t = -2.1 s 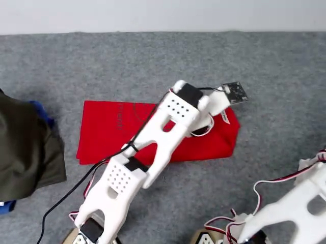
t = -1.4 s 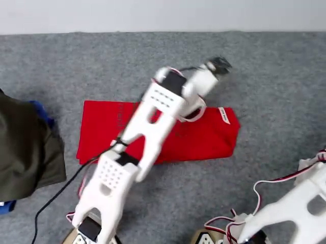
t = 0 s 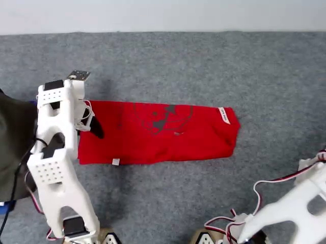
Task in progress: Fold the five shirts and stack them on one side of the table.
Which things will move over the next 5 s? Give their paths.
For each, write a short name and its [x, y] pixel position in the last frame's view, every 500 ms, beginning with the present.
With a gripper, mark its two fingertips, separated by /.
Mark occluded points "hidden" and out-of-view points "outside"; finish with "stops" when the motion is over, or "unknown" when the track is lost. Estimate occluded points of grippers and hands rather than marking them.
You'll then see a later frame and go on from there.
red shirt: [158, 133] [155, 132] [154, 129] [165, 129] [176, 128] [187, 127] [190, 131] [189, 134] stops
left gripper: [81, 134]/[102, 138] [90, 132]/[97, 134] [95, 123]/[98, 124] [125, 112]/[128, 114] [158, 115]/[161, 117] [191, 117]/[195, 120] [209, 118]/[216, 125] [187, 104]/[196, 113] [109, 103]/[121, 110] [53, 113]/[67, 120] [29, 123]/[43, 129]
right gripper: [309, 180]/[313, 181] [309, 180]/[313, 181] [309, 180]/[313, 181] [309, 180]/[313, 181] [309, 180]/[313, 181] [309, 180]/[313, 181] [309, 180]/[313, 181] [301, 172]/[307, 173] [258, 150]/[267, 151] [228, 139]/[238, 139] [222, 139]/[229, 138]

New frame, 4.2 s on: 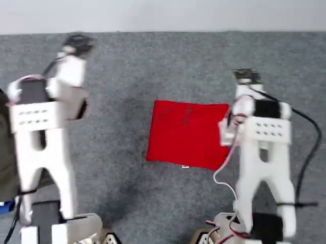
red shirt: [189, 134] [189, 135] [188, 135] [198, 141] [226, 142] [221, 125] [221, 125] [221, 125] [221, 125] [221, 122] [243, 128]
left gripper: [68, 108]/[81, 114] [43, 117]/[57, 124] [19, 127]/[33, 133] [4, 132]/[18, 138] [4, 132]/[18, 138] [4, 132]/[18, 138] [4, 132]/[18, 138] [6, 134]/[21, 139] [9, 136]/[25, 141] stops
right gripper: [232, 140]/[243, 140] [226, 139]/[234, 139] [219, 138]/[225, 138] [225, 140]/[229, 139] [248, 133]/[252, 131] [236, 111]/[242, 107] [229, 114]/[245, 111] [222, 121]/[242, 122] [216, 122]/[237, 127] [223, 121]/[234, 124] [252, 126]/[257, 128]

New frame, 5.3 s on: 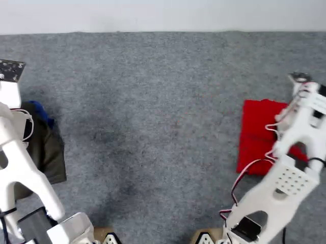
red shirt: [275, 138] [298, 138] [297, 140] stops
dark olive shirt: [27, 148] [27, 148] [27, 148] [27, 148] [27, 148] [27, 148] [27, 148] [27, 148] [30, 145] [57, 146] [97, 149]
left gripper: [10, 136]/[25, 142] [10, 137]/[25, 143] [11, 142]/[26, 147] [11, 145]/[27, 150] [19, 166]/[35, 171] [44, 179]/[62, 183] [51, 176]/[65, 179] [53, 170]/[60, 172] [67, 153]/[71, 155] [114, 131]/[118, 133] [160, 121]/[164, 125]
right gripper: [287, 134]/[291, 136] [308, 135]/[312, 137] [306, 138]/[315, 139] [305, 139]/[318, 141] [286, 157]/[299, 160] [279, 164]/[293, 167] stops

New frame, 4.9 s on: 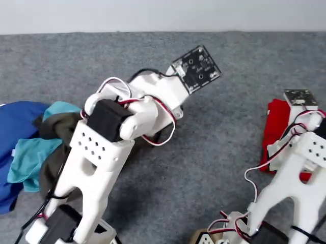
dark olive shirt: [94, 150] [112, 147] [128, 154] [142, 159] [144, 160] [144, 160] [142, 160] [139, 160] [140, 160] stops
teal shirt: [45, 148] [50, 152] [53, 154] [57, 155] [58, 155] [58, 156] [55, 152] [45, 145] [37, 147] [28, 149] [27, 149]
left gripper: [159, 123]/[162, 126] [165, 117]/[169, 120] [178, 115]/[191, 123] [126, 97]/[147, 102] [49, 132]/[70, 137] [42, 155]/[60, 160] [33, 153]/[45, 157] [11, 134]/[15, 136] outside outside outside
right gripper: [279, 165]/[292, 168] [279, 165]/[292, 168] [279, 165]/[292, 168] [279, 165]/[292, 168] [279, 165]/[292, 168] [279, 165]/[292, 168] [279, 165]/[292, 168] [269, 163]/[283, 165] [244, 159]/[258, 157] [220, 154]/[234, 149] [202, 160]/[214, 152]

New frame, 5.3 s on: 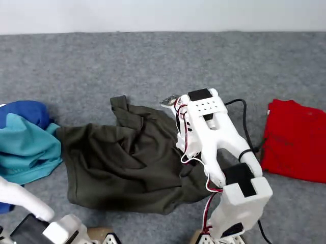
teal shirt: [27, 149] [27, 149] [27, 149] [27, 149] [27, 149] [27, 149] [25, 155] [25, 157] stops
left gripper: outside outside outside outside outside outside outside [0, 131]/[8, 135] [50, 151]/[68, 155] [79, 163]/[98, 170] [85, 170]/[103, 177]
right gripper: [193, 165]/[203, 155] [196, 160]/[206, 152] [198, 160]/[206, 155] [200, 161]/[205, 157] [204, 156]/[208, 154] [213, 144]/[217, 142] [217, 146]/[221, 144] [221, 146]/[225, 144] stops

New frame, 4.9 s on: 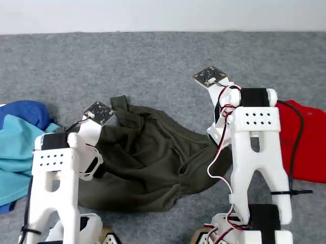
dark olive shirt: [142, 160] [142, 160] [142, 160] [142, 159] [143, 159] [143, 159] [142, 156] [143, 148] [144, 141] stops
left gripper: [85, 169]/[103, 176] [86, 171]/[103, 178] [87, 157]/[105, 163] [86, 139]/[103, 144] [93, 134]/[110, 139] [107, 161]/[123, 169] [115, 170]/[126, 177] [116, 153]/[121, 156] [117, 141]/[122, 144] [115, 146]/[125, 152] [112, 165]/[127, 173]
right gripper: [221, 146]/[225, 144] [221, 146]/[225, 144] [223, 146]/[226, 143] [227, 146]/[231, 143] [230, 145]/[233, 143] [230, 145]/[233, 143] [232, 145]/[236, 142] [239, 138]/[242, 136] [248, 124]/[251, 121] [253, 112]/[271, 107] [246, 127]/[263, 121]

